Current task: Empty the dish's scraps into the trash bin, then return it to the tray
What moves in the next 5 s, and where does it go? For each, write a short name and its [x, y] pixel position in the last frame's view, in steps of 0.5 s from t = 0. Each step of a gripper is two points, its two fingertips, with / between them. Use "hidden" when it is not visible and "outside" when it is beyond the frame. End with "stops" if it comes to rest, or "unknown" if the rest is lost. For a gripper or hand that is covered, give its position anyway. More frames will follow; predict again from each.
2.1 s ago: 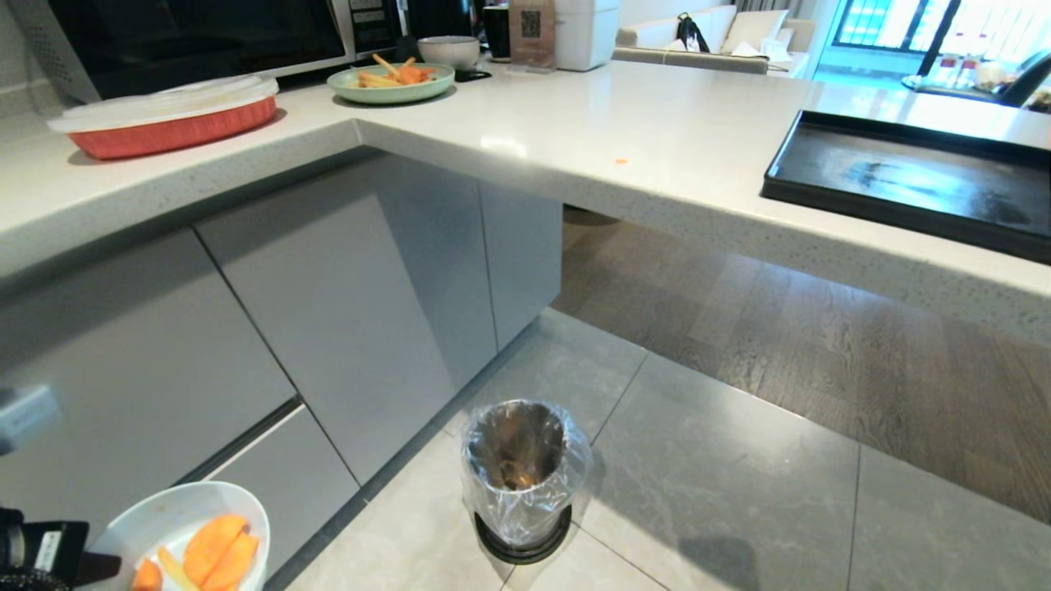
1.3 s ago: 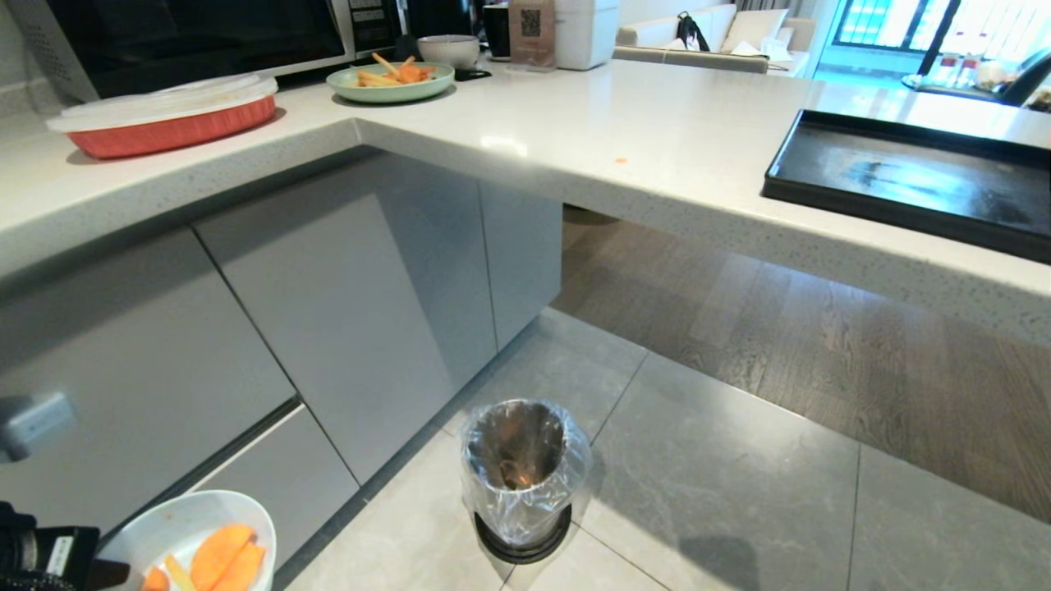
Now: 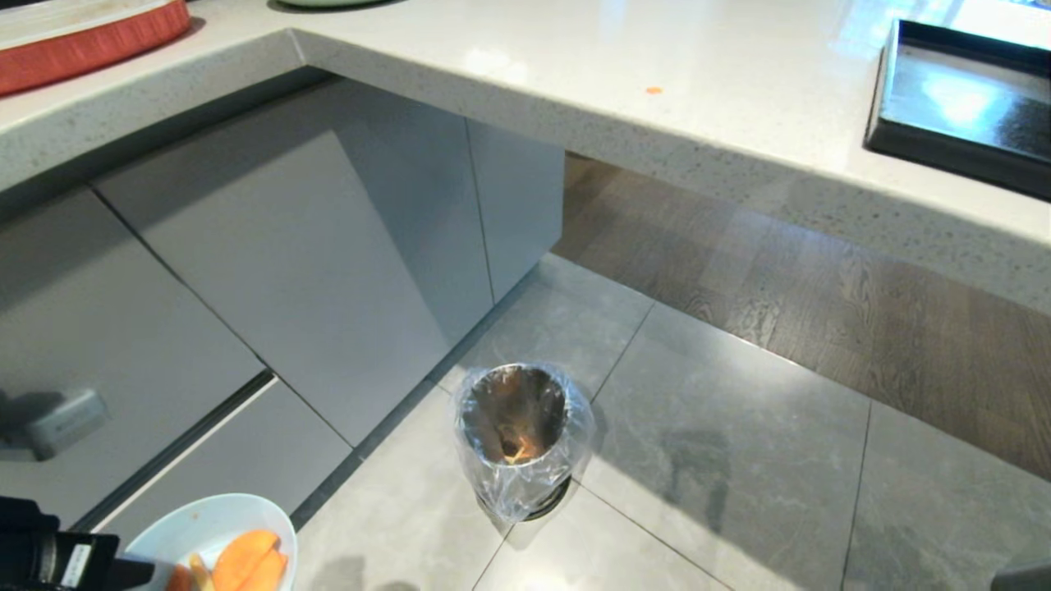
light blue bowl: [209, 561] [204, 566] [203, 566] [202, 566] [202, 566] [206, 562] [215, 548] [269, 501] [334, 425] [373, 399] [416, 357]
orange food scraps: [238, 566] [235, 571] [235, 570] [235, 570] [235, 570] [237, 565] [243, 552] [299, 486] [357, 411] [391, 385] [429, 346]
robot's left gripper: [143, 575]/[148, 575] [137, 585]/[142, 585] [135, 585]/[139, 585] [135, 585]/[139, 585] [136, 586]/[140, 586] [138, 581]/[142, 581] [152, 557]/[156, 558] [229, 483]/[233, 483] [298, 401]/[301, 402] [351, 370]/[353, 372] [386, 323]/[388, 325]

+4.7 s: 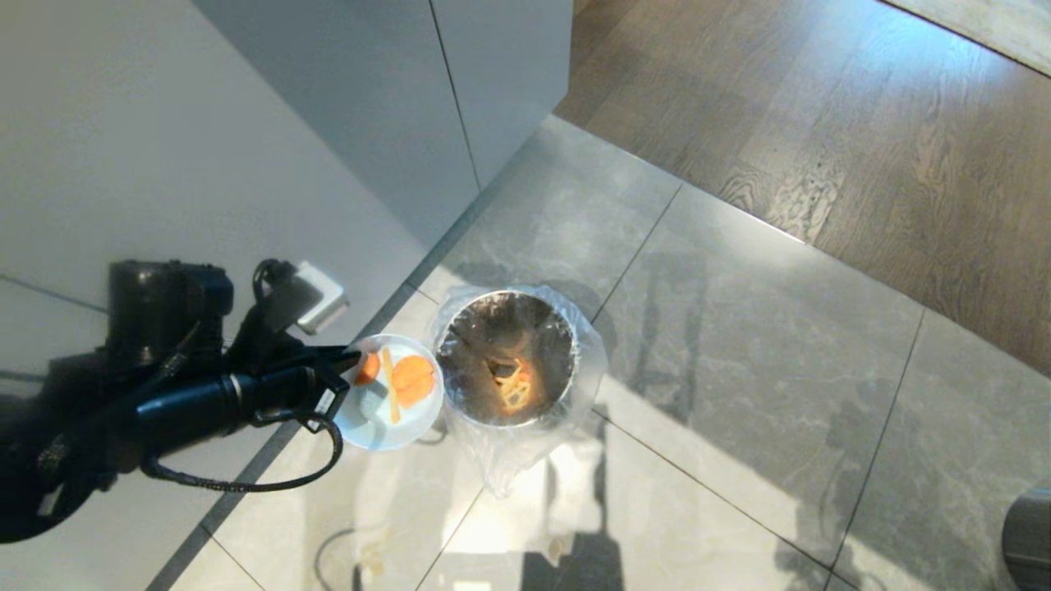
light blue bowl: [384, 392] [433, 340] [499, 295] [505, 303] [502, 300] [498, 295] [494, 291] [493, 268] [491, 245] [494, 223] [498, 200]
orange food scraps: [401, 379] [444, 330] [509, 282] [515, 298] [509, 302] [502, 305] [494, 309] [494, 288] [495, 267] [500, 253] [504, 238]
robot's left gripper: [359, 358]/[361, 360] [406, 309]/[408, 311] [469, 262]/[472, 264] [482, 262]/[484, 265] [491, 249]/[492, 253] [501, 251]/[501, 254] [504, 268]/[504, 270] [508, 278]/[508, 281] [499, 214]/[500, 217] [506, 194]/[507, 197] [498, 170]/[499, 174]

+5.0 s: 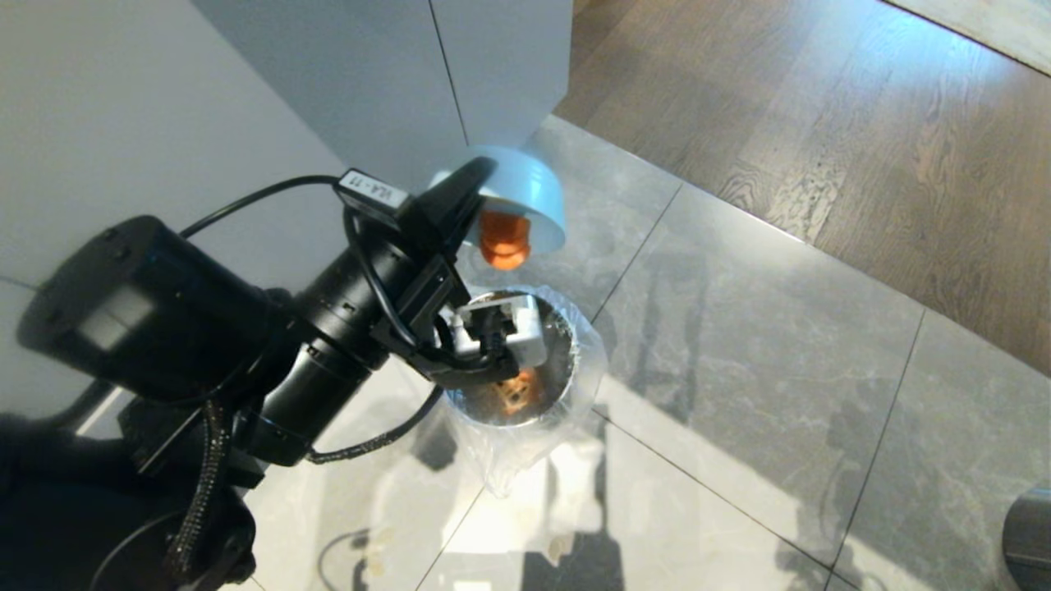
light blue bowl: [498, 200] [496, 237] [502, 242] [506, 228] [490, 242] [403, 257] [251, 268] [162, 298] [190, 431] [201, 540] [174, 568]
orange food scraps: [504, 238] [497, 320] [506, 370] [510, 380] stops
robot's left gripper: [498, 170]/[499, 174] [514, 214]/[514, 218] [526, 229]/[525, 232] [532, 208]/[531, 211] [530, 214]/[529, 217] [432, 238]/[433, 241] [243, 239]/[246, 243] [126, 264]/[130, 268] [168, 397]/[172, 401] [154, 540]/[159, 542] outside

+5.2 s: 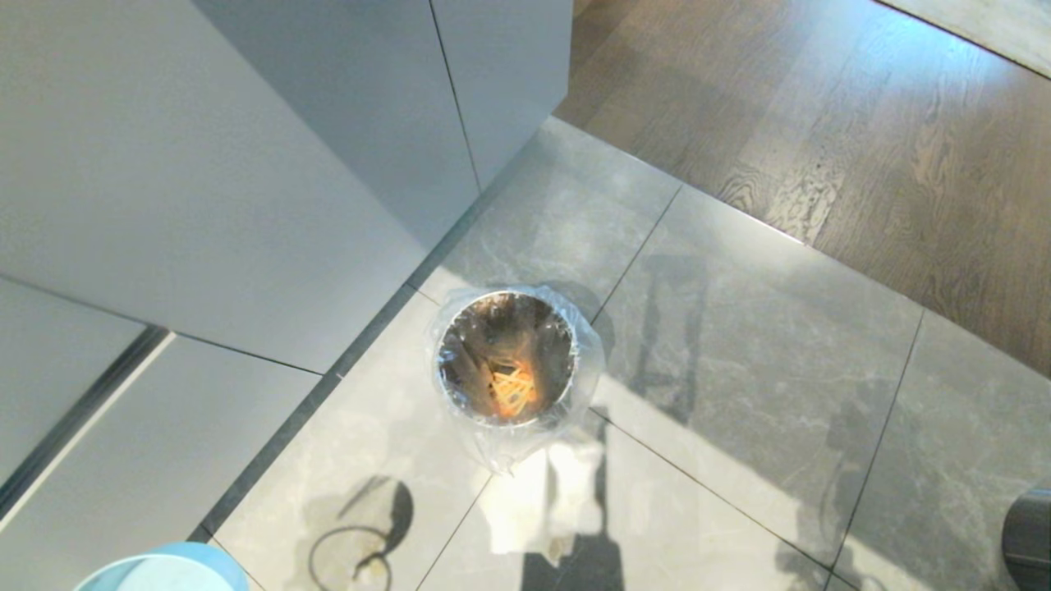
light blue bowl: [163, 580] [156, 581] [135, 580] stops

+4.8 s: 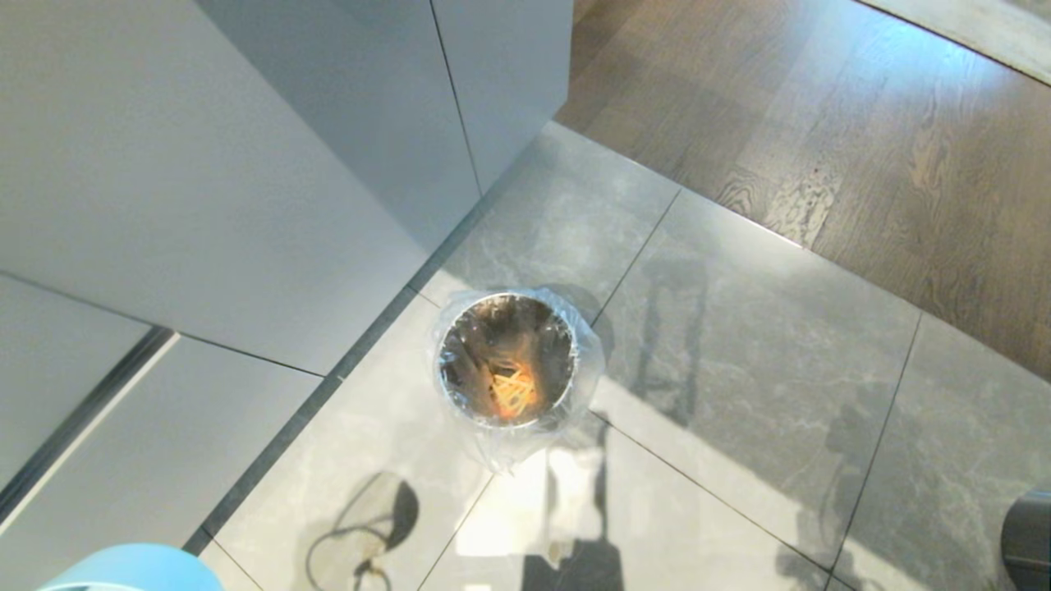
orange food scraps: [511, 384] [514, 402] [517, 424] [517, 440] [517, 456] [517, 471] stops

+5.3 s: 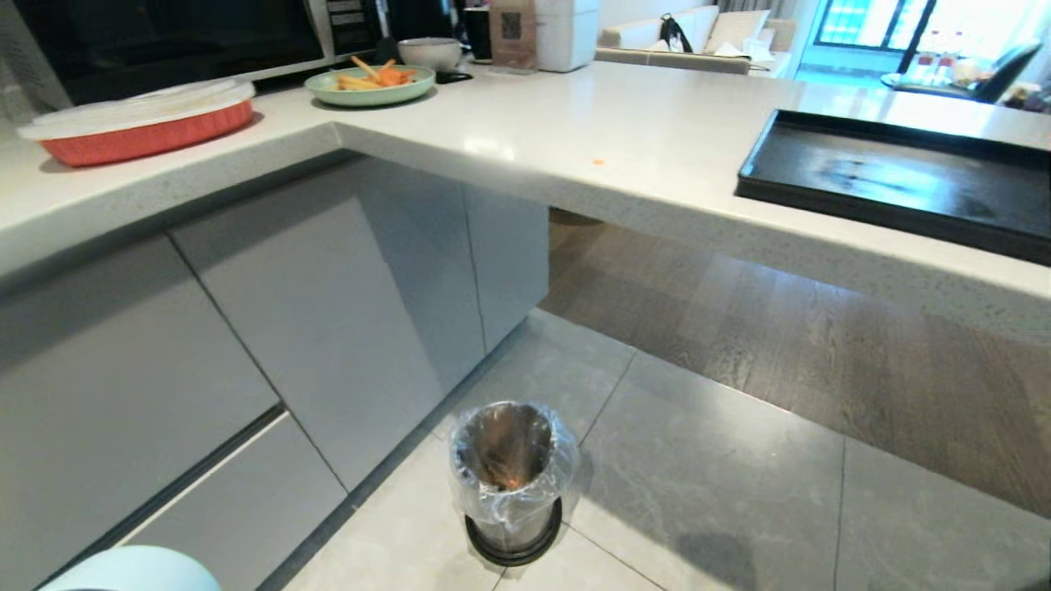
orange food scraps: [506, 479] hidden hidden hidden hidden hidden hidden [337, 580] stops

